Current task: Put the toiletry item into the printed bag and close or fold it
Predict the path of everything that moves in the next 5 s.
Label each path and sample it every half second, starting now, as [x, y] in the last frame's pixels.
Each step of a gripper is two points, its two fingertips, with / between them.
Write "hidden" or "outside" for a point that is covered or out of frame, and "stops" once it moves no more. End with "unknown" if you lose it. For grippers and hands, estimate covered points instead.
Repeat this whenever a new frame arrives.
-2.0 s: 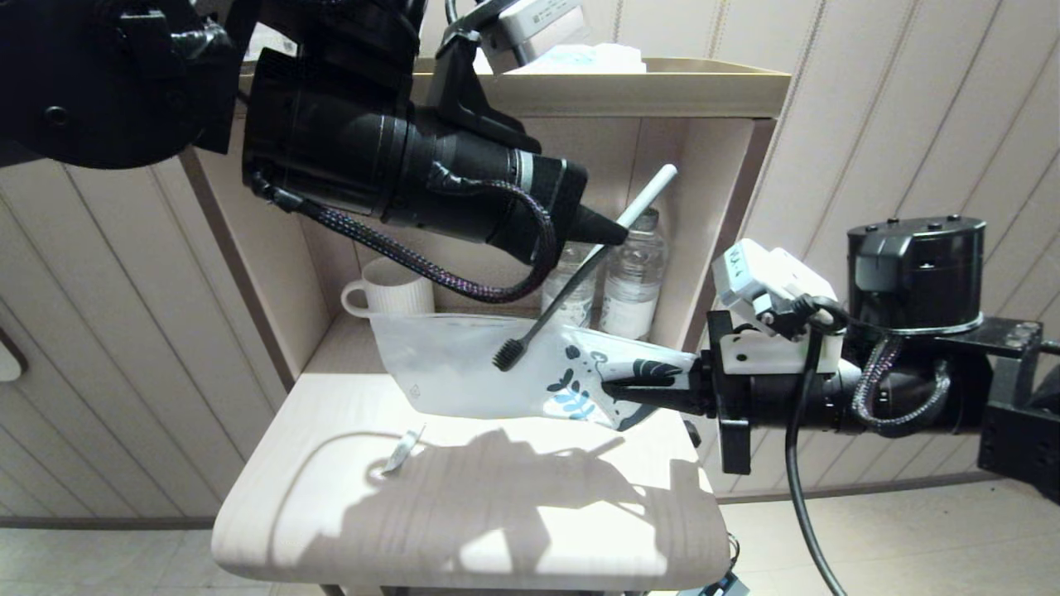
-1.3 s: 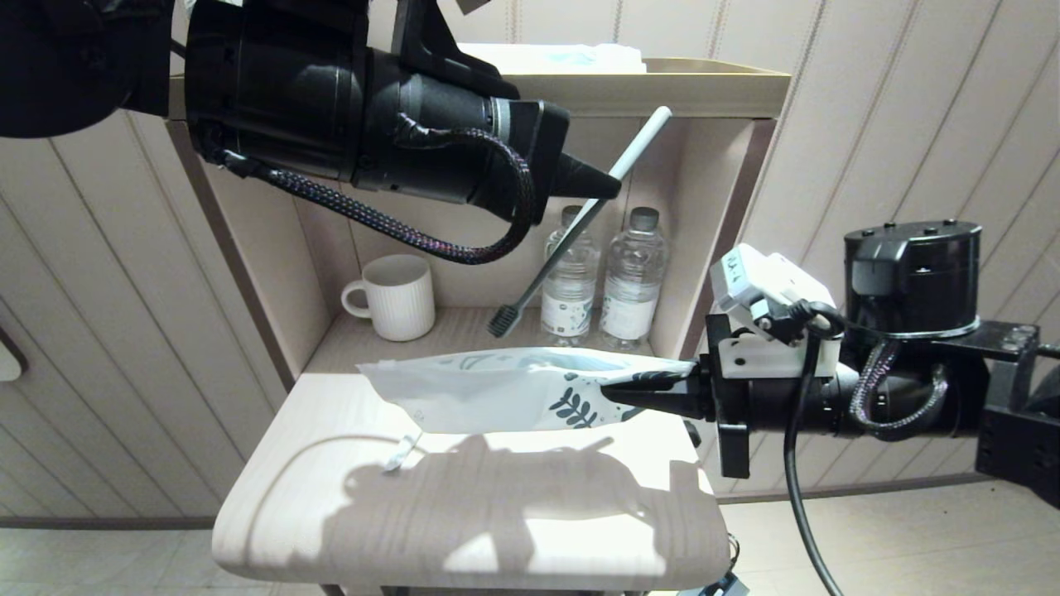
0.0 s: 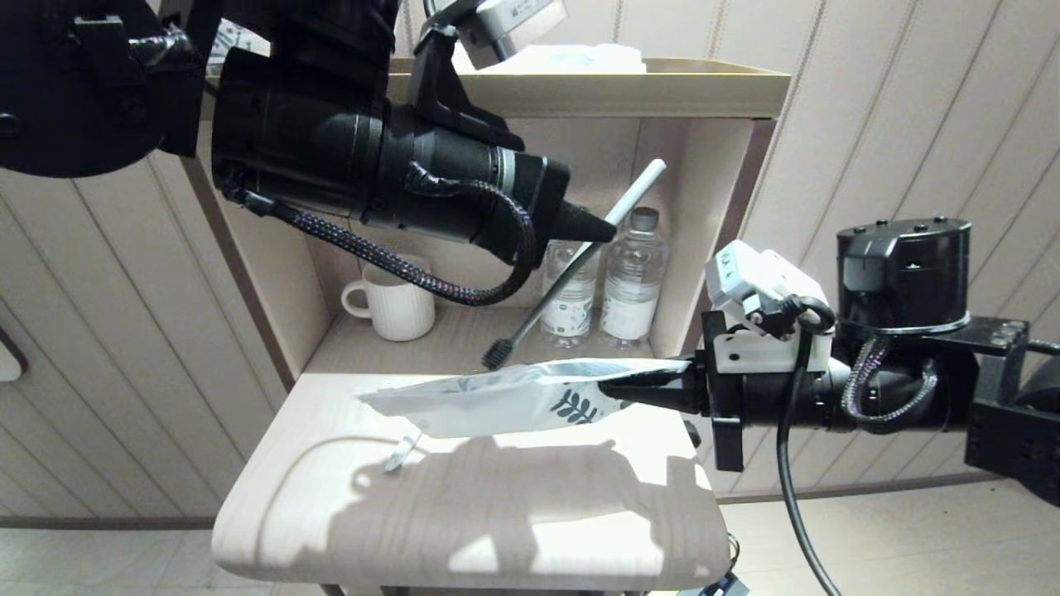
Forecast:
toothbrush with dark bristles: [576, 263] [567, 258] [571, 245] [641, 240] [703, 252] [701, 264] [650, 224] [553, 236] [480, 270] [492, 339] [499, 372]
white leaf-printed bag: [520, 397] [525, 378] [525, 367] [516, 373] [513, 378] [510, 379] [509, 381] [515, 360] [520, 344] stops
robot's left gripper: [597, 227]/[603, 229] [594, 260]/[599, 263] [569, 202]/[575, 205] [661, 189]/[669, 193] [723, 222]/[732, 226] [731, 237]/[740, 241] [687, 195]/[696, 198] [572, 207]/[579, 210] [509, 254]/[514, 259] [530, 333]/[534, 339] [548, 367]/[552, 373]
robot's right gripper: [603, 384]/[604, 381] [609, 358]/[610, 355] [606, 358]/[607, 355] [596, 369]/[596, 366] [590, 372]/[591, 369] [588, 373]/[589, 370] [587, 374]/[588, 371] [590, 370]/[591, 368] [587, 348]/[588, 345] stops

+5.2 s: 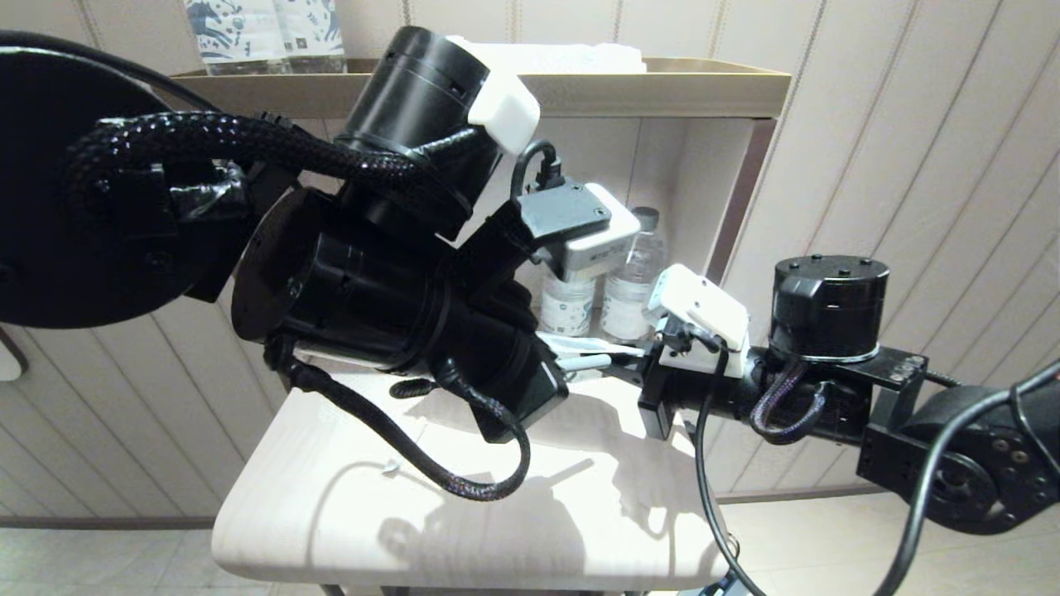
toothbrush with dark bristles: [500, 372] [475, 354] [466, 348] [470, 354] [479, 366] [488, 377] [501, 391] [503, 369] [485, 335] [474, 241] [514, 246]
white leaf-printed bag: [517, 351] [514, 353] [511, 363] [509, 368] [506, 370] [504, 372] [508, 372] [518, 371] [521, 376] [505, 362] [499, 370]
robot's left gripper: [548, 356]/[552, 362] [519, 340]/[523, 345] [512, 329]/[516, 335] [507, 340]/[511, 346] [512, 360]/[515, 365] [529, 358]/[532, 364] [551, 372]/[554, 377] [540, 348]/[544, 353] [520, 323]/[524, 327] [504, 218]/[509, 221] [570, 191]/[576, 194]
robot's right gripper: [584, 356]/[586, 353] [583, 358]/[585, 355] [581, 362]/[582, 359] [578, 366]/[580, 363] [577, 368]/[578, 365] [576, 370]/[577, 367] [575, 377]/[576, 374] [575, 387]/[576, 384] [573, 394]/[574, 391] [570, 368]/[571, 365] [566, 376]/[567, 373]

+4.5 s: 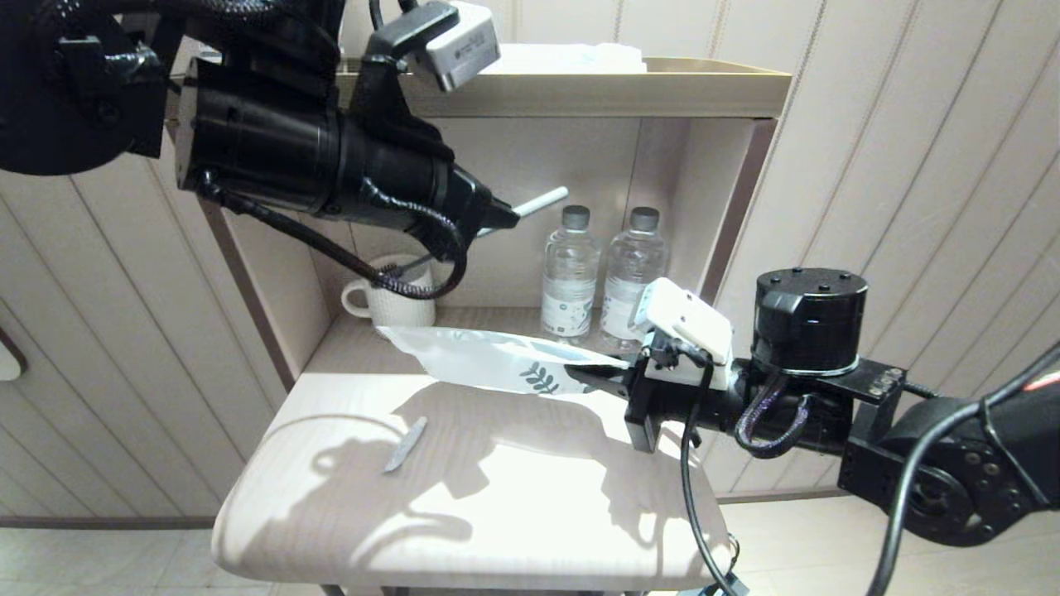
toothbrush with dark bristles: [474, 235] [517, 247] [561, 259] [580, 260] [564, 241] [553, 267] [461, 300] [378, 282] [374, 298] [374, 317] [364, 341]
white leaf-printed bag: [503, 361] [499, 371] [494, 380] [490, 395] [494, 382] [494, 356] [492, 363] [485, 375] [483, 378] [487, 376] [492, 374]
robot's left gripper: [505, 210]/[510, 214] [574, 198]/[580, 200] [601, 234]/[607, 236] [599, 224]/[604, 224] [589, 203]/[594, 203] [585, 238]/[589, 239] [503, 273]/[506, 277] [405, 273]/[406, 279] [427, 290]/[428, 296] [427, 308]/[427, 315] [413, 344]/[413, 351]
robot's right gripper: [569, 369]/[570, 366] [566, 376]/[567, 373] [565, 378]/[567, 375] [563, 399]/[564, 396] [566, 376]/[567, 374] [559, 362]/[560, 359] [558, 365]/[560, 362] [551, 377]/[553, 374] [548, 382]/[550, 379] [551, 379]/[552, 376] [555, 376]/[556, 373]

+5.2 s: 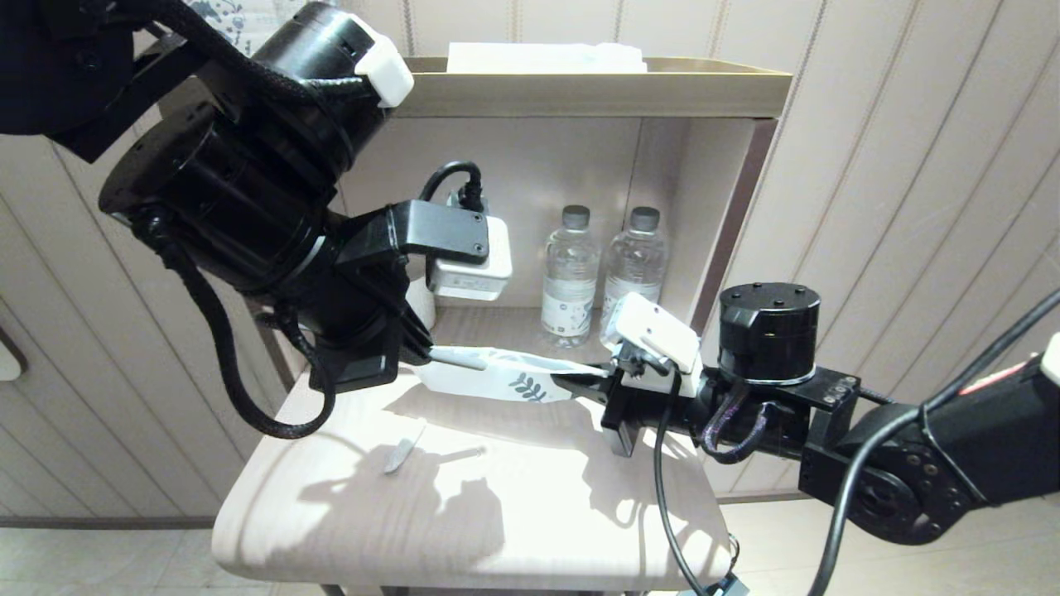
toothbrush with dark bristles: [373, 339] [385, 345] [404, 348] [419, 350] [421, 347] [418, 336] [421, 322] [430, 322] [426, 328] [407, 336] [388, 345]
white leaf-printed bag: [494, 374] [494, 380] [497, 381] [502, 377] [504, 375] [506, 372] [508, 369] [509, 369] [506, 381] [500, 407] [494, 432]
robot's left gripper: [423, 341]/[423, 348] [429, 343]/[429, 350] [436, 350]/[436, 356] [457, 350]/[457, 357] [460, 344]/[460, 351] [465, 338]/[465, 344] [465, 319]/[465, 325] [480, 316]/[481, 322] [470, 322]/[470, 328] [432, 346]/[432, 353] [431, 346]/[430, 354]
robot's right gripper: [555, 376]/[556, 373] [554, 380]/[555, 378] [554, 384]/[555, 381] [557, 387]/[558, 384] [557, 388]/[558, 384] [556, 388]/[558, 385] [556, 388]/[557, 385] [553, 392]/[554, 389] [551, 399]/[552, 396] [559, 413]/[560, 410] [559, 437]/[560, 433]

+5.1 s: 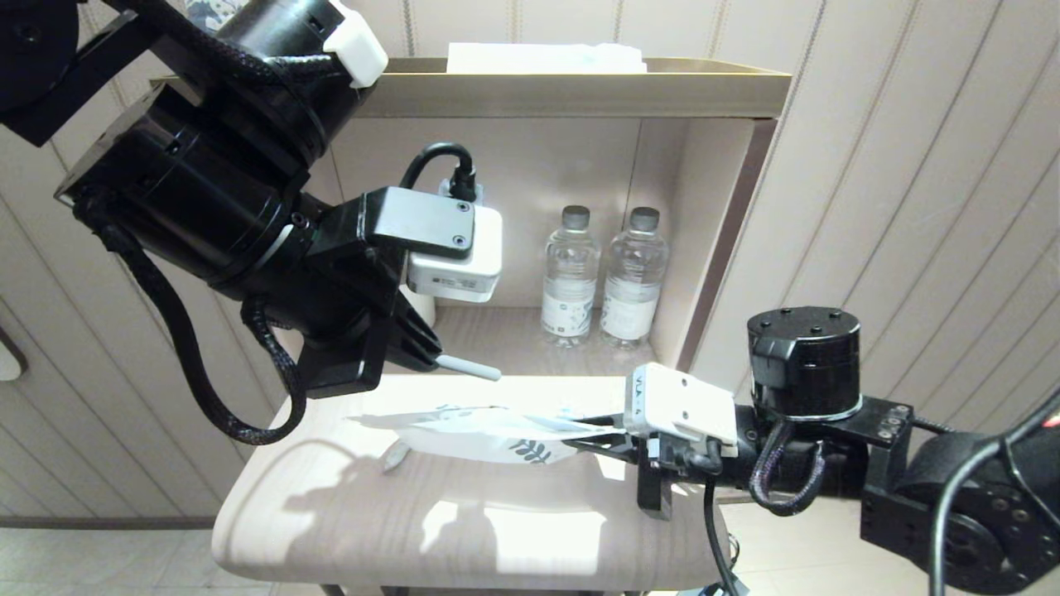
toothbrush with dark bristles: [386, 346] [389, 343] [384, 346] [395, 350] [402, 349] [398, 342] [391, 355] [389, 357] [388, 360] [398, 355] [412, 348]
white leaf-printed bag: [494, 435] [490, 416] [492, 416] [496, 412] [499, 408] [499, 407] [498, 405] [498, 403] [497, 401] [499, 400] [503, 394]
robot's left gripper: [432, 346]/[431, 354] [434, 345]/[432, 353] [429, 351]/[427, 359] [431, 368]/[429, 375] [450, 348]/[449, 355] [440, 352]/[438, 359] [438, 359]/[436, 367] [435, 354]/[433, 361] [430, 367]/[428, 374] [442, 365]/[440, 372] [451, 353]/[449, 359]
robot's right gripper: [561, 434]/[561, 431] [561, 409]/[561, 405] [563, 409]/[564, 406] [566, 406]/[566, 402] stops

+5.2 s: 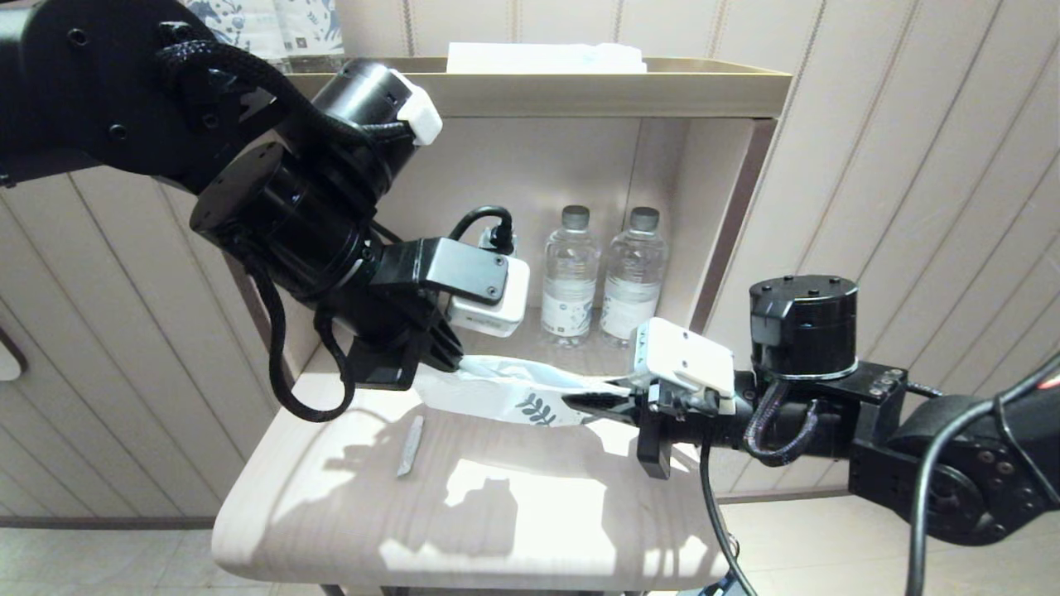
toothbrush with dark bristles: [417, 346] [428, 340] [439, 334] [448, 334] [448, 330] [447, 330] [461, 373] [465, 354] [466, 349] [468, 366] [470, 379]
white leaf-printed bag: [505, 391] [509, 387] [513, 383] [516, 378] [518, 375] [518, 374] [510, 387] [511, 375] [514, 365] stops
robot's left gripper: [454, 351]/[453, 357] [471, 349]/[469, 355] [483, 339]/[482, 346] [495, 332]/[493, 339] [497, 328]/[496, 335] [493, 330]/[492, 336] [500, 306]/[496, 357] [492, 260]/[500, 340] [359, 174]/[404, 245] [240, 284]/[278, 342] [245, 300]/[247, 300]
robot's right gripper: [566, 399]/[567, 395] [567, 396]/[568, 392] [566, 397]/[567, 393] [569, 390]/[569, 387] [568, 392]/[568, 388] [568, 394]/[569, 390] [567, 393]/[568, 390] [567, 386]/[568, 382] [572, 369]/[573, 366] [572, 369]/[573, 366] [574, 340]/[575, 337]

